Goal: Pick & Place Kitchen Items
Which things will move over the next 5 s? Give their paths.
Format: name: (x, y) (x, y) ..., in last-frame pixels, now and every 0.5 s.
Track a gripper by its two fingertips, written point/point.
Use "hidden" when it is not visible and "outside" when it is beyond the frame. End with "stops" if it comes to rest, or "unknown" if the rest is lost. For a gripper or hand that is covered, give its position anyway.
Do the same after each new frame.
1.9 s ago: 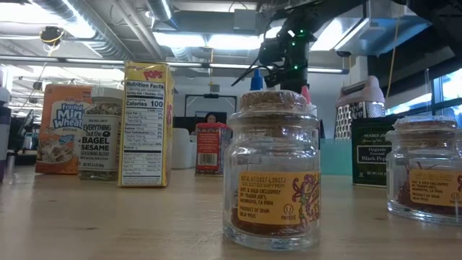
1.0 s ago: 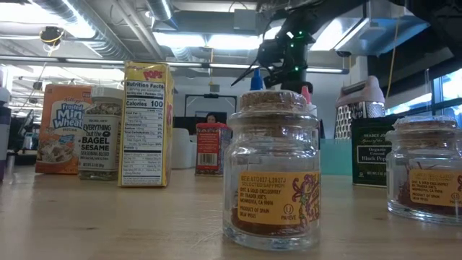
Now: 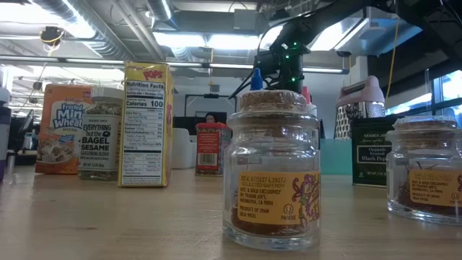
robot's right gripper: (293, 131)/(290, 129) (298, 130)/(295, 127) (302, 112)/(299, 107) (325, 67)/(325, 68) outside outside outside outside/(427, 14) (433, 70)/(422, 83) (432, 109)/(419, 115) (410, 117)/(399, 123)

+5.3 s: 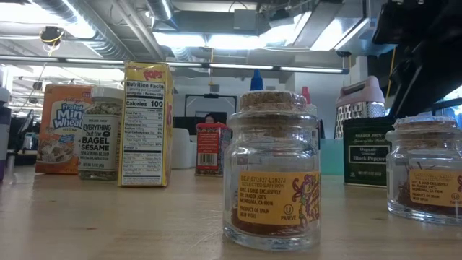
dark green black pepper tin: (370, 152) (369, 152) (367, 152) (368, 151) (370, 133) hidden hidden hidden hidden hidden hidden
robot's right gripper: (399, 120)/(389, 124) (399, 146)/(388, 146) (376, 151)/(370, 149) (377, 153)/(374, 152) (382, 133)/(379, 134) (353, 31)/(352, 38) outside outside outside outside outside

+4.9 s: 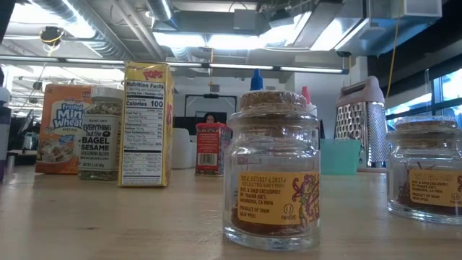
robot's left gripper: outside outside outside outside outside (172, 38)/(177, 34) (171, 94)/(177, 92) (188, 115)/(193, 113) (183, 122)/(188, 121) (191, 133)/(195, 132) (194, 135)/(199, 134)

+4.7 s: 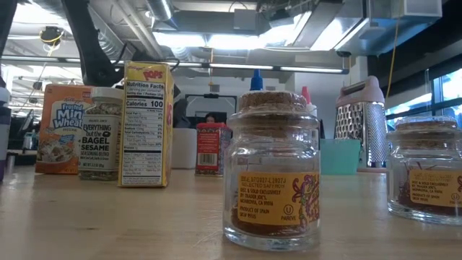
robot's left gripper: (193, 135)/(197, 133) (193, 138)/(198, 136) (195, 137)/(200, 135) (196, 137)/(201, 135) (196, 138)/(201, 134) (198, 133)/(205, 129) (202, 110)/(208, 105) (185, 63)/(189, 52) (171, 0)/outside outside outside

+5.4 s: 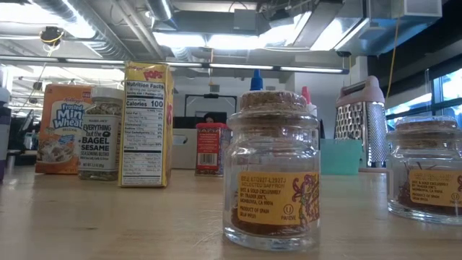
robot's left gripper: outside outside (13, 69)/outside (17, 84)/outside (19, 101)/outside (15, 100)/outside (18, 115)/outside (29, 122)/outside (28, 122)/outside (19, 141)/outside (21, 139)/outside

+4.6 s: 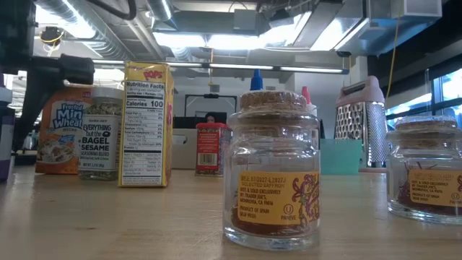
purple squeeze bottle: (4, 132) (4, 132) (3, 129) (4, 99) (6, 48) hidden hidden hidden hidden hidden hidden
robot's left gripper: (20, 140)/outside (21, 139)/outside (9, 139)/outside (12, 110)/outside (29, 37)/outside outside (168, 20)/(160, 14) (221, 68)/(220, 66) (225, 111)/(229, 111) (228, 123)/(231, 123) (225, 125)/(229, 125)

